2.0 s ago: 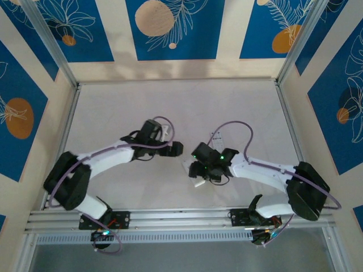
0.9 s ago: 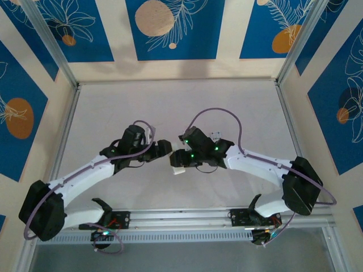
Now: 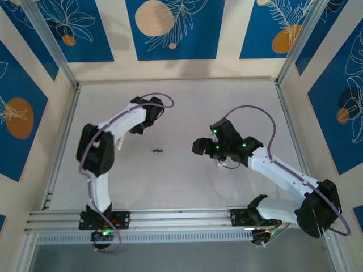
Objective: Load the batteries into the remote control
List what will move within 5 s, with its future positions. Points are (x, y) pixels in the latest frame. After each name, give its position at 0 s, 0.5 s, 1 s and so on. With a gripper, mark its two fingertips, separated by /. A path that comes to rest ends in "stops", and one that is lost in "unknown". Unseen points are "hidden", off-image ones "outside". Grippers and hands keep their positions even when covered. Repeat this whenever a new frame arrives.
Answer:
long white remote: (219, 149) (219, 149) (219, 149) (219, 149) (220, 148) (209, 141) (193, 140) (176, 145) (176, 145) (178, 124) (178, 118)
robot's left gripper: (122, 126)/(124, 127) (124, 125)/(126, 127) (125, 122)/(137, 128) (147, 123)/(162, 121) (151, 132)/(165, 129) (152, 133)/(166, 130) (182, 137)/(192, 133) (171, 139)/(173, 137) (163, 138)/(167, 134) (164, 110)/(167, 101) (178, 107)/(177, 105)
robot's right gripper: (195, 148)/(209, 151) (204, 148)/(218, 152) (208, 146)/(221, 152) (207, 147)/(224, 150) (210, 151)/(225, 153) (213, 152)/(222, 153) (184, 148)/(192, 147) (173, 163)/(185, 150) (175, 154)/(179, 149) (185, 138)/(188, 137) (182, 133)/(184, 133)

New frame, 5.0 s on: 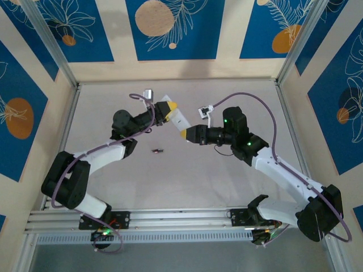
long white remote: (178, 118) (179, 121) (179, 126) (178, 128) (178, 129) (177, 131) (172, 116) (178, 117) (186, 122) (201, 141) (210, 152)
white battery cover: (184, 129) (184, 133) (182, 137) (182, 139) (181, 139) (180, 142) (186, 141) (189, 144) (191, 147) stops
robot's left gripper: (178, 107)/(177, 105) (180, 110)/(182, 111) (181, 115)/(184, 117) (181, 115)/(184, 116) (180, 118)/(182, 119) (178, 120)/(181, 121) (174, 105)/(177, 106) (182, 108)/(185, 108) (171, 108)/(186, 110) (152, 112)/(171, 118) (152, 122)/(170, 131)
robot's right gripper: (182, 133)/(184, 133) (188, 139)/(198, 149) (184, 132)/(194, 146) (183, 131)/(192, 144) (182, 134)/(191, 147) (182, 137)/(189, 146) (201, 146)/(208, 153) (184, 141)/(199, 130) (185, 129)/(192, 126) (206, 156)/(214, 156) (203, 157)/(217, 155)

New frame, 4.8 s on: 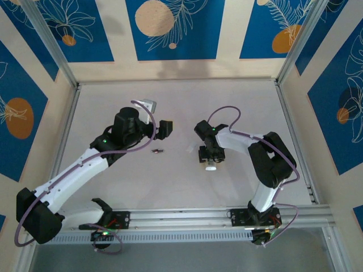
robot's left gripper: (152, 116)/(171, 122) (153, 137)/(163, 145) (152, 146)/(158, 151) (154, 149)/(158, 152) (154, 148)/(157, 150) (153, 146)/(160, 150) (153, 143)/(157, 145) (151, 144)/(152, 144) (177, 129)/(177, 129) (210, 152)/(210, 152) (209, 153)/(209, 153)
robot's right gripper: (205, 160)/(216, 159) (198, 140)/(212, 139) (197, 144)/(210, 142) (197, 144)/(210, 142) (197, 144)/(210, 143) (196, 144)/(210, 143) (196, 145)/(209, 143) (196, 146)/(210, 144) (220, 133)/(235, 138) (233, 139)/(247, 148) (231, 141)/(244, 151)

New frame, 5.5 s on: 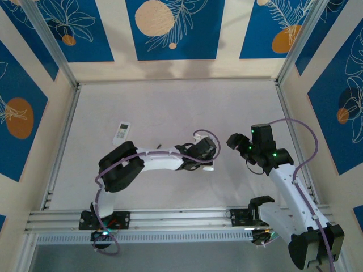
robot's left gripper: (207, 157)/(210, 157) (204, 148)/(211, 148) (188, 140)/(200, 143) (184, 140)/(199, 145) (185, 142)/(200, 146) (186, 141)/(201, 145) (178, 140)/(193, 145) (155, 141)/(166, 146) (157, 146)/(161, 147) (160, 147)/(160, 147) (206, 156)/(208, 156)
robot's right gripper: (231, 141)/(244, 151) (226, 146)/(236, 153) (208, 155)/(214, 157) (207, 156)/(210, 156) (208, 157)/(209, 157) (207, 159)/(208, 159) (205, 147)/(210, 149) (206, 140)/(218, 143) (208, 139)/(220, 143) (210, 139)/(222, 144) (226, 131)/(237, 139)

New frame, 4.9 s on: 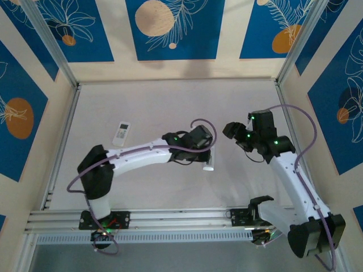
robot's left gripper: (205, 154)/(206, 155) (210, 158)/(212, 158) (208, 160)/(212, 160) (197, 148)/(207, 148) (177, 142)/(193, 148) (177, 140)/(193, 147) (177, 140)/(193, 146) (176, 139)/(192, 145) (176, 138)/(192, 143) (186, 141)/(196, 147) (188, 143)/(195, 147)
robot's right gripper: (225, 131)/(236, 139) (228, 134)/(238, 142) (228, 135)/(238, 143) (221, 149)/(228, 153) (211, 163)/(215, 164) (209, 162)/(212, 162) (211, 162)/(211, 162) (208, 153)/(210, 153) (209, 151)/(213, 152) (223, 146)/(234, 151) (222, 147)/(233, 152)

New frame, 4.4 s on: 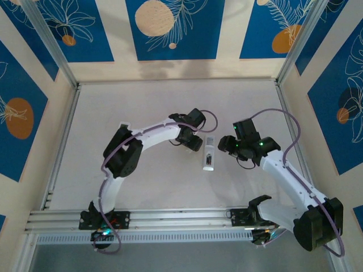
white battery cover: (191, 147) (191, 147) (191, 147) (192, 149) (193, 150) (193, 150) (187, 162) (183, 174) (181, 184) hidden hidden
robot's left gripper: (186, 141)/(196, 146) (187, 143)/(195, 147) (188, 143)/(195, 148) (190, 144)/(198, 150) (193, 144)/(202, 151) (195, 146)/(199, 150) (192, 157)/(194, 161) (192, 181)/(190, 188) (160, 120)/(174, 134) (134, 133)/(151, 133) (133, 137)/(150, 136)
robot's right gripper: (222, 145)/(234, 150) (222, 147)/(233, 152) (222, 148)/(233, 152) (221, 147)/(233, 152) (221, 148)/(232, 153) (221, 148)/(233, 153) (224, 145)/(235, 150) (225, 143)/(236, 148) (197, 154)/(214, 151) (177, 193)/(185, 181) (181, 195)/(187, 185)

